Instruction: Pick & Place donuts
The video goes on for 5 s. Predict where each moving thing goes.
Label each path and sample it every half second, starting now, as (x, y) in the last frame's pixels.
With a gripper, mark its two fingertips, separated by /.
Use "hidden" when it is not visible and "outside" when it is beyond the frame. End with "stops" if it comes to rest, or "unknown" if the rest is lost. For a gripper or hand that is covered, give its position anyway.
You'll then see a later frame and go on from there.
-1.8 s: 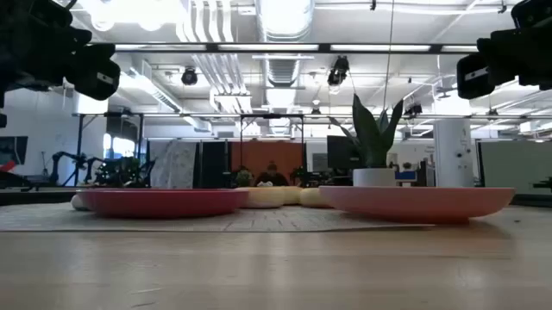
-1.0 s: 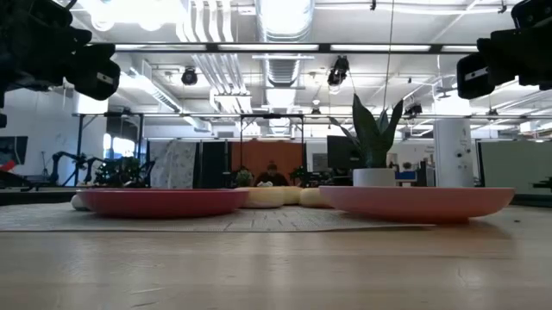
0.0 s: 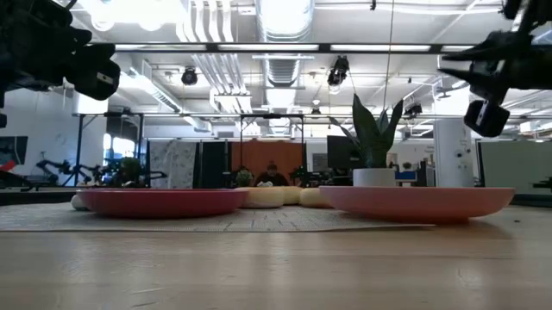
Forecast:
robot's left gripper: (109, 62)/(93, 53) (109, 62)/(92, 53) (110, 62)/(93, 53) (110, 62)/(93, 53) (109, 62)/(93, 53) (141, 49)/(134, 35) (136, 77)/(136, 65) (163, 47)/(165, 35) (231, 101)/(237, 94) (256, 150)/(262, 145) (273, 164)/(278, 161)
robot's right gripper: (438, 65)/(437, 72) (410, 82)/(410, 90) (381, 114)/(392, 130) (364, 100)/(375, 115) (355, 114)/(366, 126) (351, 103)/(360, 114) (350, 99)/(359, 110) (348, 100)/(357, 110) (352, 105)/(360, 115) (356, 109)/(366, 118) (359, 110)/(369, 119)

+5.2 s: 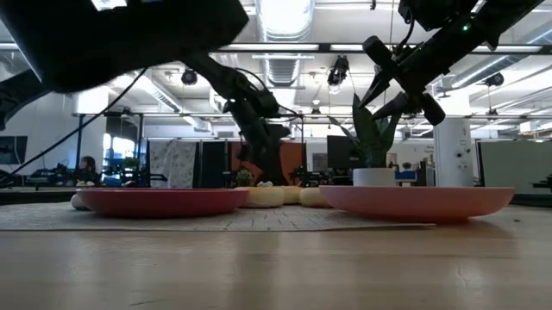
toy donut: hidden hidden hidden hidden hidden hidden (217, 155) (177, 171) (141, 194) (146, 195) (146, 195)
robot's left gripper: (275, 173)/(280, 171) (284, 173)/(292, 170) (285, 176)/(292, 174) (282, 189)/(290, 187) (290, 191)/(294, 191) (287, 174)/(287, 174) (245, 150)/(245, 150) (167, 175)/(167, 175) (153, 189)/(155, 188) (105, 173)/(102, 173) (98, 167)/(103, 165)

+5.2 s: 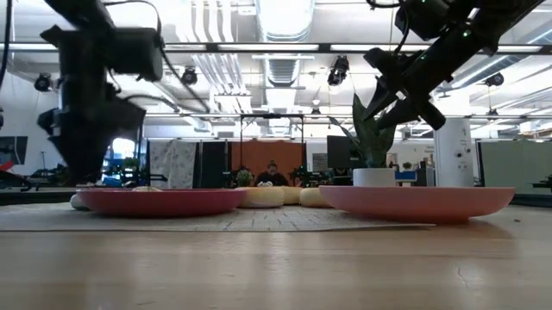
dark red plate: (162, 203) (166, 203) (174, 203) (182, 203) (184, 203) stops
toy donut: (147, 195) (150, 195) (161, 195) (170, 195) (173, 195) (178, 195) stops
toy donut: (91, 201) (95, 201) (105, 201) (114, 201) (135, 179) (171, 142) (217, 95) (235, 70) (234, 62) (239, 57) (244, 59)
large pale yellow donut: (260, 197) (261, 197) (268, 197) (273, 197) (275, 197) stops
robot's left gripper: (78, 183)/(87, 183) (81, 183)/(91, 183) (91, 199)/(104, 197) (103, 195)/(115, 191) (106, 203)/(110, 202) (152, 154)/(152, 154) (241, 41)/(241, 41) (214, 74)/(214, 74) (230, 62)/(230, 62) (237, 57)/(237, 57) (241, 58)/(241, 58)
robot's right gripper: (363, 123)/(372, 131) (362, 124)/(371, 132) (362, 124)/(371, 132) (362, 124)/(371, 132) (362, 125)/(371, 132) (358, 120)/(366, 128) (321, 60)/(322, 76) (300, 77)/(303, 93) (261, 62)/(268, 75) (246, 45)/(257, 68) (244, 48)/(253, 67)

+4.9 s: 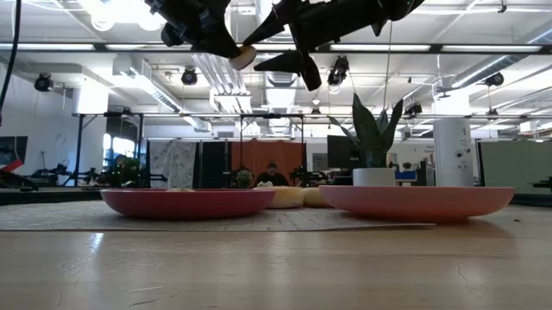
toy donut: (242, 58) (249, 65) (252, 76) (251, 120) (225, 163) (224, 188) (216, 192) hidden hidden hidden hidden
robot's left gripper: (239, 57)/(239, 57) (243, 61)/(246, 60) (213, 73)/(219, 71) (180, 44)/(187, 36) (170, 49)/(176, 42) (168, 46)/(174, 39) (167, 47)/(173, 40) (161, 52)/(167, 45) (147, 74)/(154, 68) (146, 85)/(154, 79) (145, 86)/(154, 80)
robot's right gripper: (243, 47)/(253, 68) (249, 61)/(252, 66) (253, 67)/(253, 67) (248, 120)/(248, 120) (217, 156)/(218, 156) (224, 193)/(224, 192) (208, 191)/(213, 185) (208, 156)/(222, 155) (256, 168)/(265, 167) (238, 169)/(249, 173) (235, 189)/(244, 190)

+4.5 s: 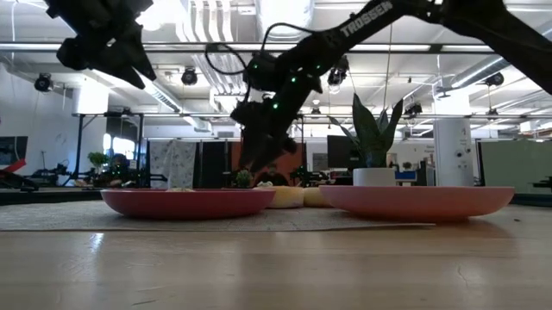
toy donut: hidden hidden hidden hidden hidden (216, 112) (210, 73) hidden hidden hidden hidden
robot's left gripper: (146, 85)/(154, 79) (145, 86)/(154, 80) (145, 86)/(154, 80) (145, 86)/(154, 80) (145, 86)/(154, 80) (145, 87)/(154, 80) (153, 37)/(159, 24) outside outside outside outside
robot's right gripper: (238, 169)/(249, 173) (235, 189)/(244, 190) (234, 181)/(243, 184) (240, 194)/(246, 194) (242, 191)/(242, 191) (223, 110)/(223, 110) (219, 41)/(219, 41) outside outside outside outside

